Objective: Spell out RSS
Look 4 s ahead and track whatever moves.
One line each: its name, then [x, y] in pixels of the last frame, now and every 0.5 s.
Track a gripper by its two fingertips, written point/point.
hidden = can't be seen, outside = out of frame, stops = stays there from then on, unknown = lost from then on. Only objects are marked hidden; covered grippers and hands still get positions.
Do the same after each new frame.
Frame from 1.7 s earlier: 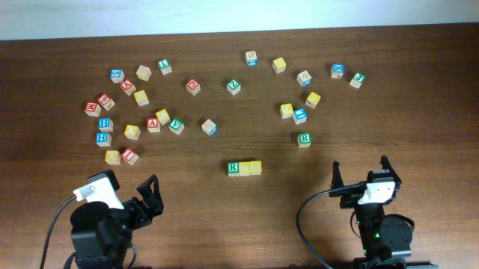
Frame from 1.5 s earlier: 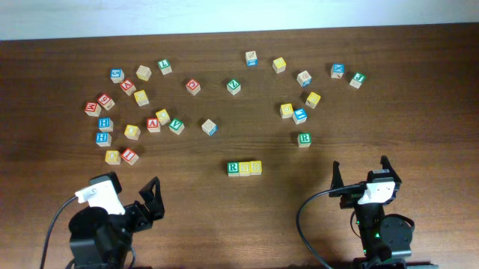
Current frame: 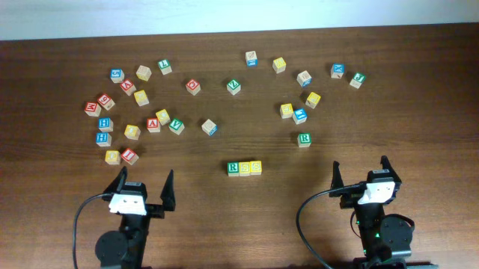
robot's left gripper: [127, 169]/[167, 172] [112, 174]/[153, 169] stops

